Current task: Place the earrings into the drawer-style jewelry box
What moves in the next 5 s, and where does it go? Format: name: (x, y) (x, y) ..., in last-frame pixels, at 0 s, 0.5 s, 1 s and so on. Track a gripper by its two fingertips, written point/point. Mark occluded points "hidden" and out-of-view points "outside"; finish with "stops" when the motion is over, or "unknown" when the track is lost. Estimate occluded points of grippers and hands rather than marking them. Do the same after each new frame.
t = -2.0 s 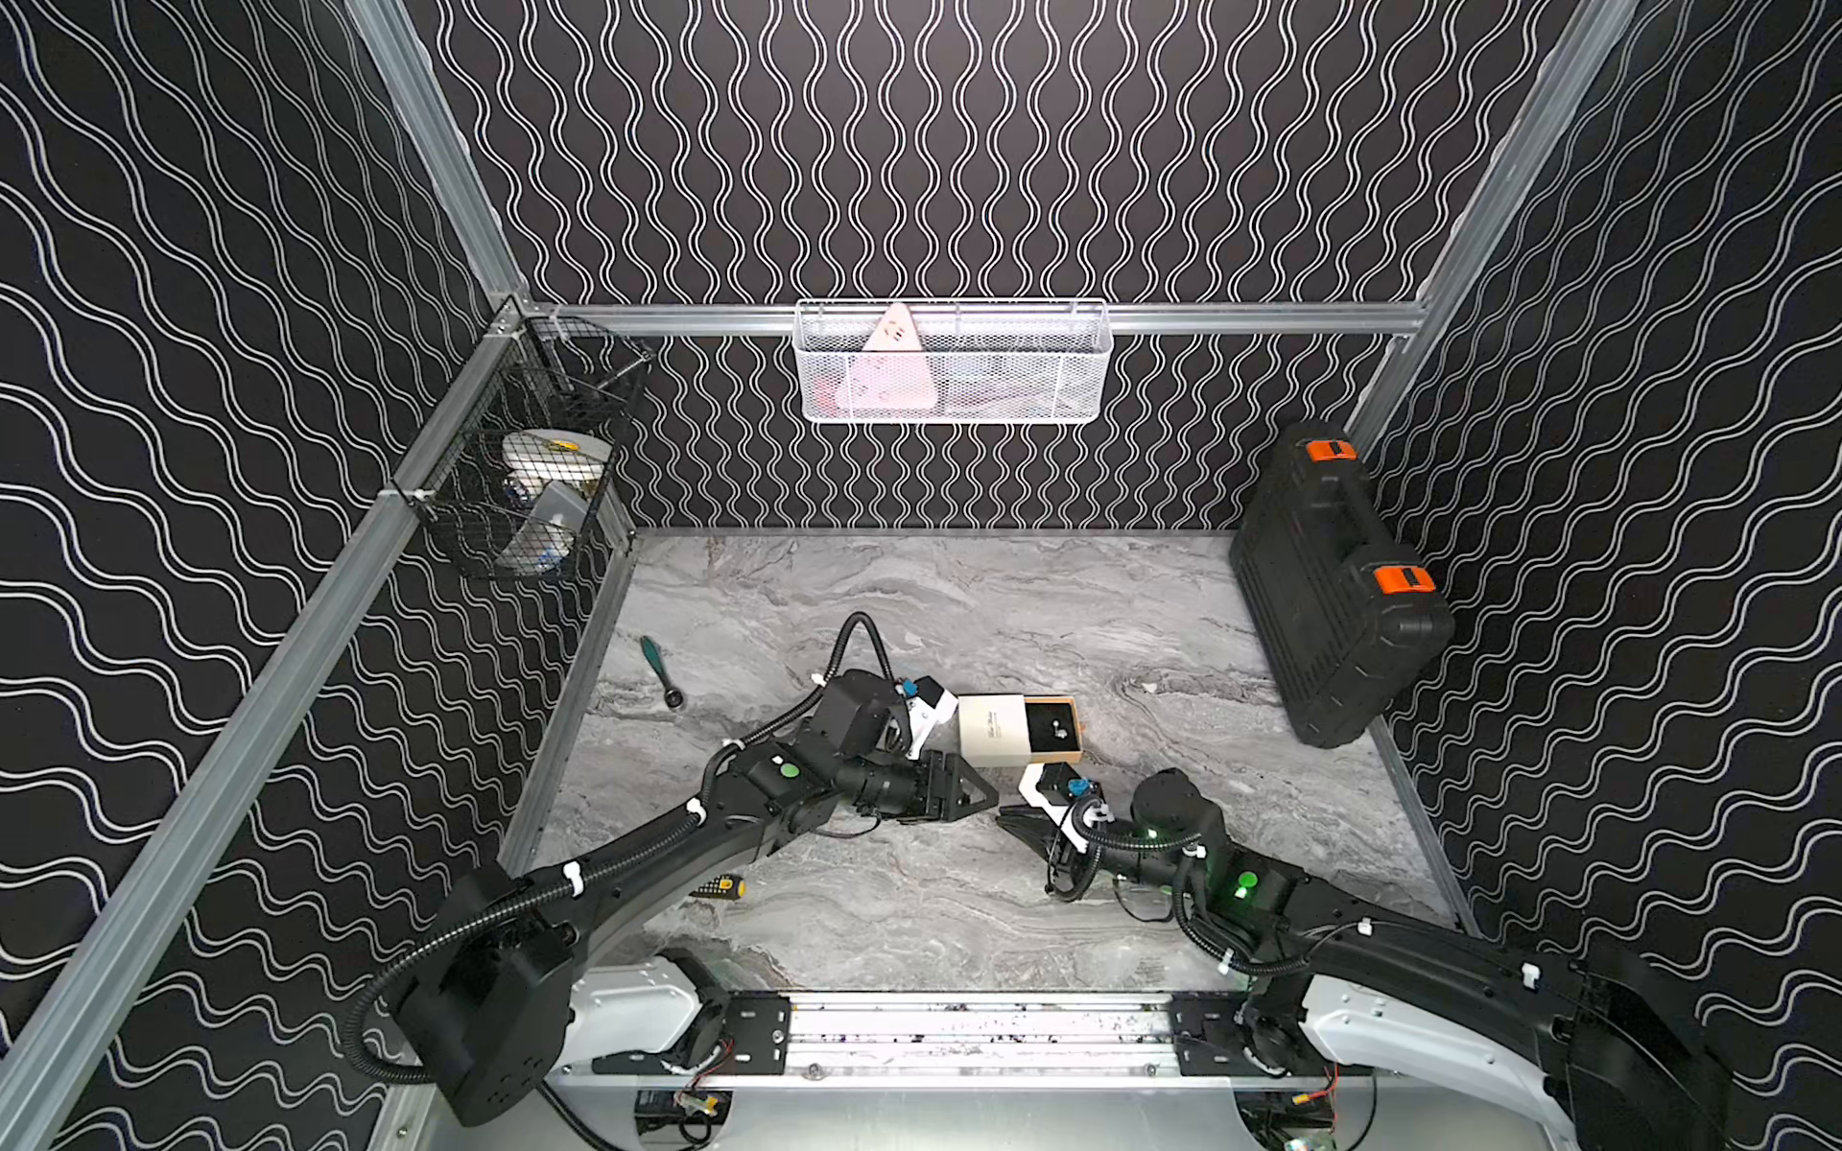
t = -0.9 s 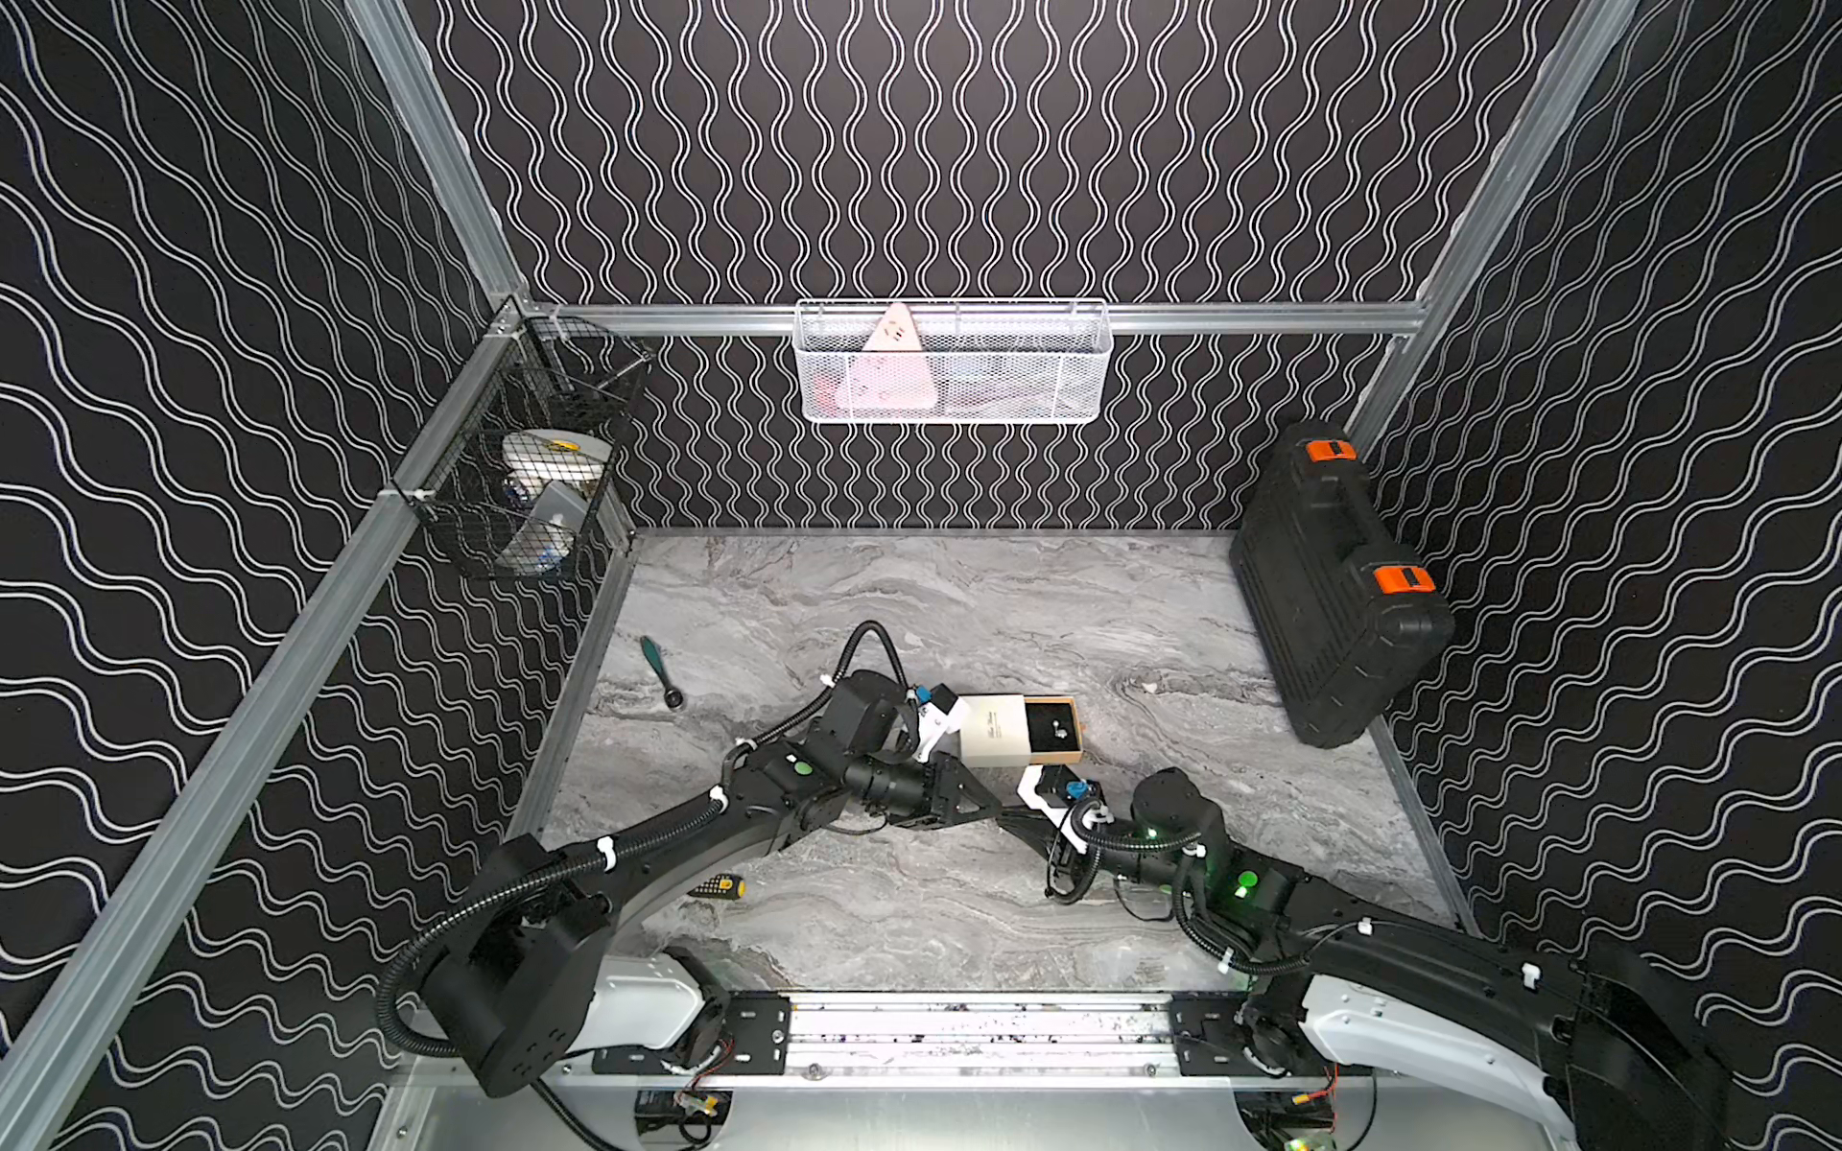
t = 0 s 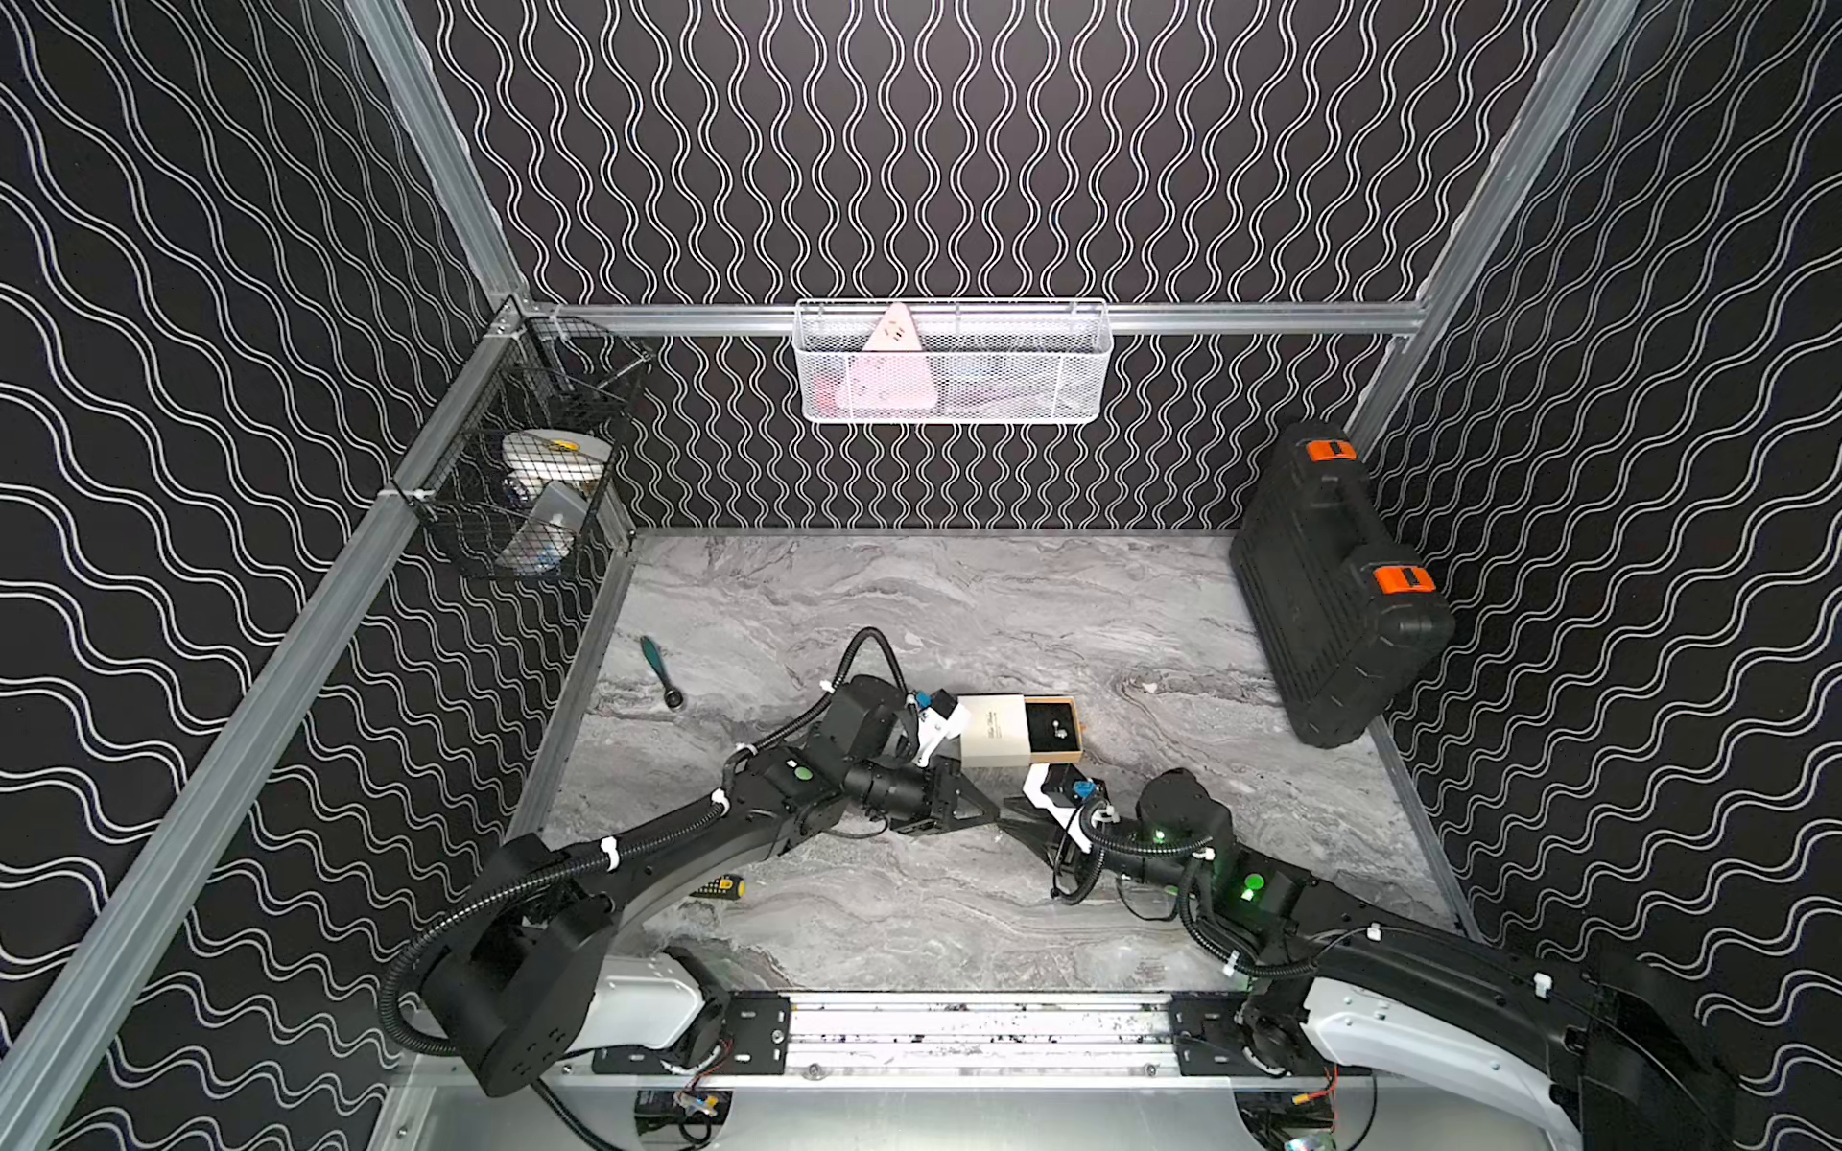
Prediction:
small earring: (999, 811) (1004, 795) (1010, 749) (1011, 730) stops
robot's left gripper: (996, 816)/(998, 815) (999, 798)/(1001, 798) (1005, 742)/(1006, 742) (1004, 728)/(1005, 728) stops
robot's right gripper: (998, 822)/(1005, 805) (1027, 758)/(1045, 741) (1047, 728)/(1048, 727) (1051, 727)/(1044, 722) (1038, 734)/(1033, 729) (1029, 735)/(1025, 731) stops

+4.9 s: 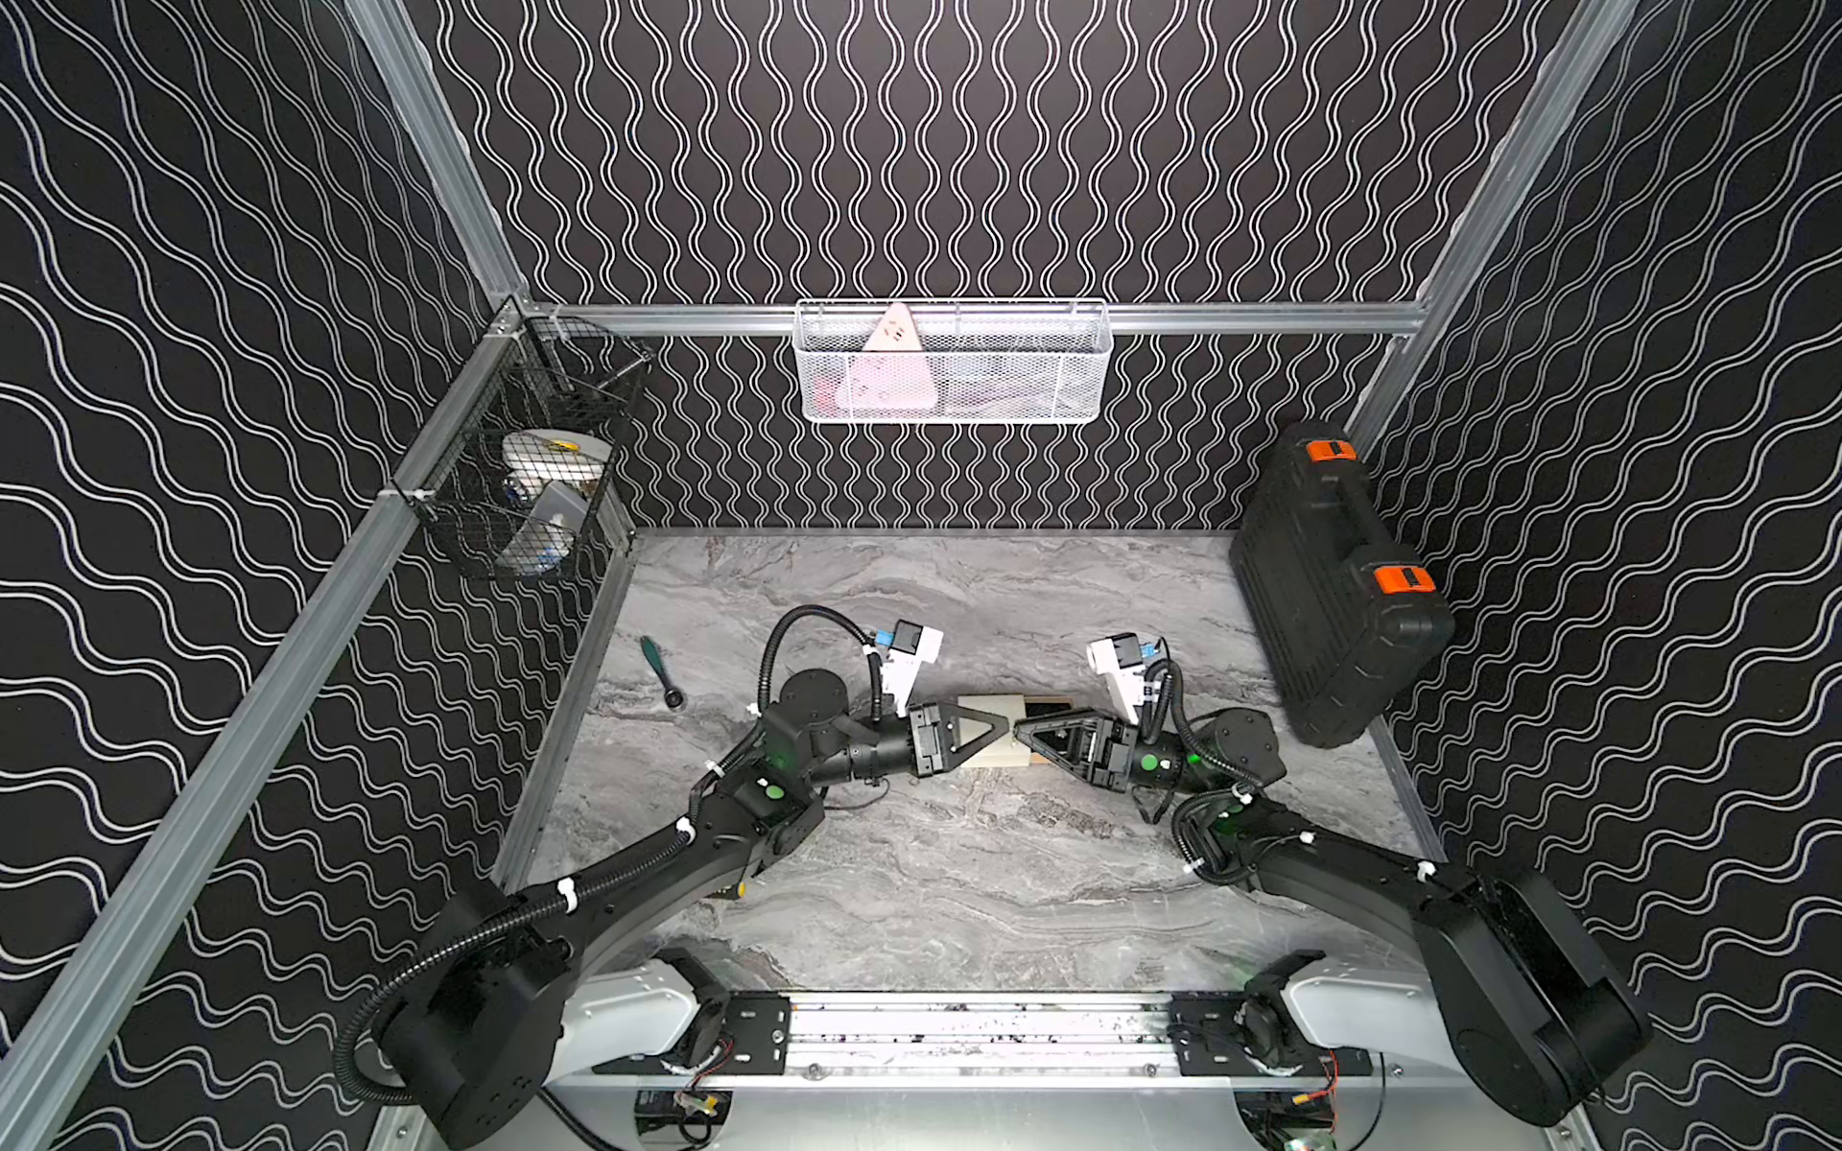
small earring: (1013, 725) (1013, 725) (1013, 725) (1013, 725) (1011, 725) (1010, 725) (1013, 723) (1034, 731) (1046, 745) stops
robot's left gripper: (1005, 725)/(1006, 725) (1006, 726)/(1007, 726) (1006, 726)/(1007, 726) (1006, 726)/(1006, 726) (1004, 723)/(1005, 723) (1005, 724)/(1006, 724) (989, 719)/(1005, 722) (937, 710)/(969, 718) (930, 716)/(964, 725) (914, 706)/(954, 717) (912, 698)/(953, 709)
robot's right gripper: (1019, 730)/(1016, 727) (1019, 728)/(1017, 725) (1018, 727)/(1016, 725) (1017, 726)/(1015, 724) (1016, 728)/(1014, 726) (1015, 728)/(1014, 727) (1017, 729)/(1017, 728) (1035, 720)/(1037, 720) (1056, 758)/(1059, 758) (1051, 738)/(1054, 737) (1046, 732)/(1049, 732)

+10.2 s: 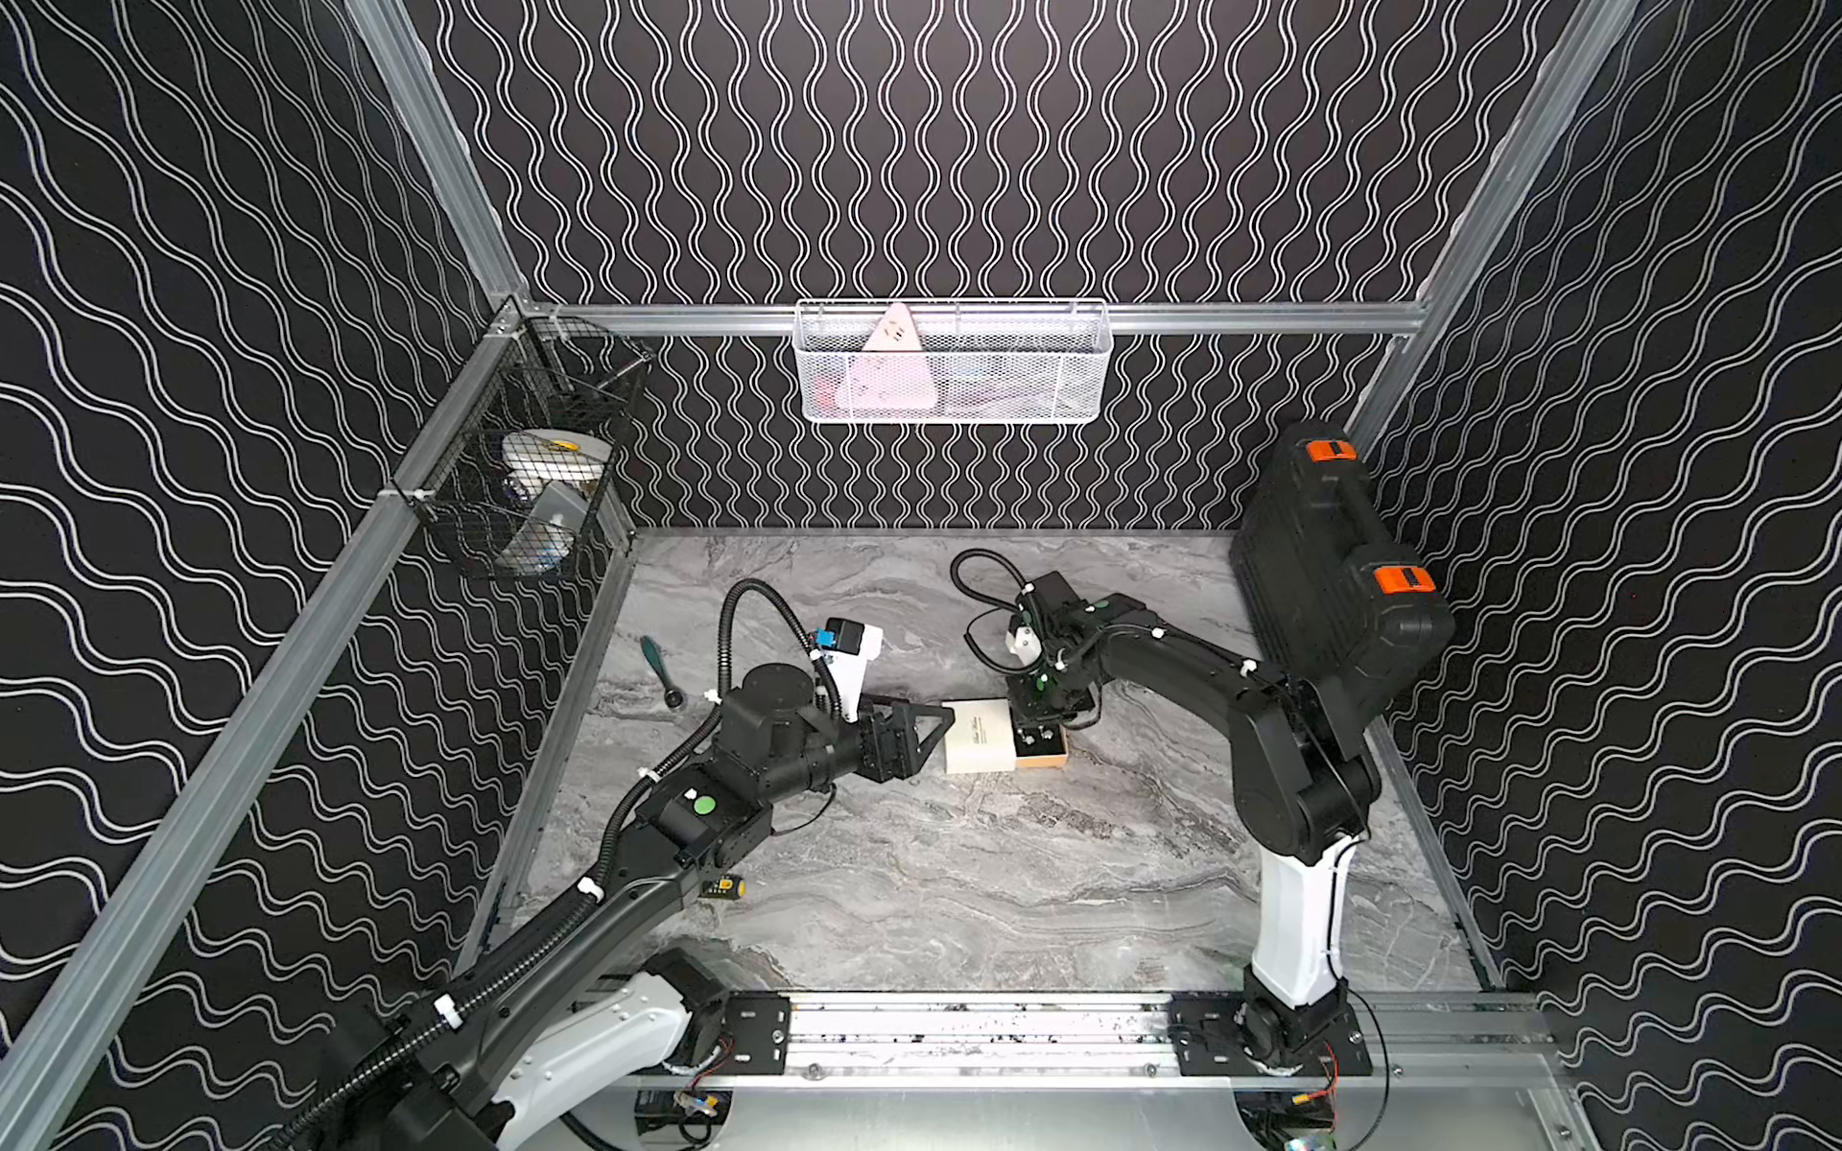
robot's left gripper: (910, 705)/(953, 716) (911, 695)/(955, 704) (902, 710)/(965, 709) (909, 742)/(969, 733) (930, 742)/(986, 730) (953, 739)/(1007, 729) (962, 740)/(1015, 730) (949, 733)/(1006, 723) (802, 662)/(874, 661) (701, 699)/(773, 693) (714, 699)/(784, 696)
robot's right gripper: (1016, 723)/(1029, 721) (1030, 695)/(1043, 694) (1081, 702)/(1100, 710) (1059, 708)/(1078, 721) (1047, 710)/(1065, 724) (1027, 714)/(1044, 726) (1018, 714)/(1034, 726) (1021, 709)/(1039, 722) (1118, 655)/(1157, 672) (1209, 694)/(1278, 720) (1204, 693)/(1268, 715)

